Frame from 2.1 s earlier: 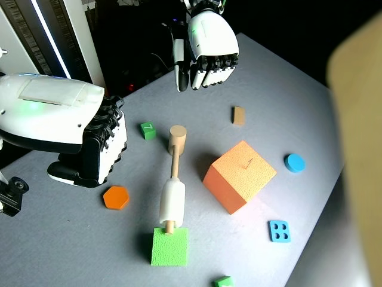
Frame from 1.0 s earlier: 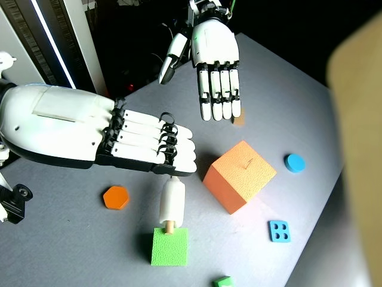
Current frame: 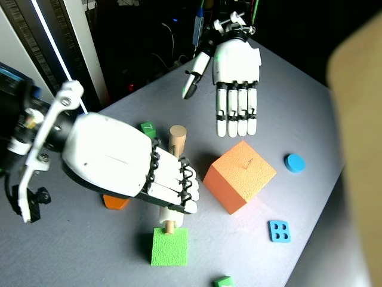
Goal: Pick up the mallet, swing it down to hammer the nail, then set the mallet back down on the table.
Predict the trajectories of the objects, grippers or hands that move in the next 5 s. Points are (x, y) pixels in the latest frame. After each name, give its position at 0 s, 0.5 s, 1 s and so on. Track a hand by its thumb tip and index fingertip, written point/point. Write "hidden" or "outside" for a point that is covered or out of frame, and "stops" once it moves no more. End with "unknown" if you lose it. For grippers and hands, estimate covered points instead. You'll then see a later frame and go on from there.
wooden mallet with white grip: (173, 181) (173, 181) (173, 181) (173, 181) (173, 181) (173, 181) (172, 181) (171, 181) (167, 180) (163, 178) (155, 176)
left robot hand: (140, 176)/(195, 173) (152, 187)/(200, 184) (159, 190)/(205, 186) (161, 192)/(206, 188) (162, 193)/(206, 191) (162, 194)/(205, 193) (163, 194)/(198, 193) (164, 194)/(191, 193) (163, 192)/(178, 189) (160, 189)/(168, 185) (152, 186)/(159, 181)
right robot hand: (184, 98)/(221, 136) (189, 108)/(227, 145) (191, 111)/(229, 149) (193, 114)/(231, 152) (194, 117)/(233, 154) stops

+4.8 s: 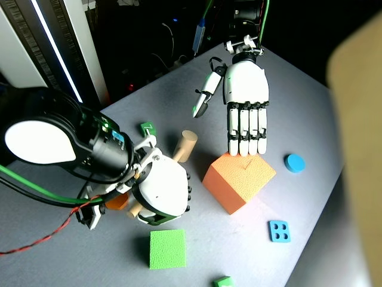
wooden mallet with white grip: (162, 176) (144, 176) (157, 169) (178, 173) (197, 185) (195, 184) (196, 180) (201, 181) (211, 189) (221, 197) (234, 194)
left robot hand: (159, 187)/(166, 182) (140, 184)/(149, 179) (149, 183)/(161, 175) (167, 189)/(181, 180) (186, 199)/(200, 191) (185, 198)/(199, 189) (185, 194)/(199, 185) (189, 195)/(202, 186) (198, 201)/(211, 195) (207, 208)/(220, 204) (219, 206)/(232, 202)

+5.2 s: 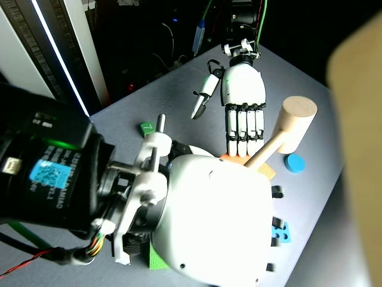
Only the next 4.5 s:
wooden mallet with white grip: (239, 189) (206, 203) (232, 203) (199, 202) (150, 182) (138, 173) (155, 173) (160, 180) (163, 186) (164, 187)
left robot hand: (224, 202)/(237, 197) (194, 207)/(202, 209) (217, 212)/(229, 211) (187, 206)/(195, 208) (141, 189)/(152, 188) (131, 181)/(142, 179) (149, 178)/(163, 176) (151, 176)/(181, 173) (147, 175)/(180, 174) (121, 170)/(153, 169)
right robot hand: (193, 118)/(233, 155) (192, 118)/(232, 155) (193, 118)/(232, 156) (192, 118)/(232, 156) (192, 118)/(232, 156) (193, 118)/(233, 157) (194, 113)/(235, 154) (196, 97)/(237, 139) (188, 86)/(224, 132) (185, 86)/(213, 131)

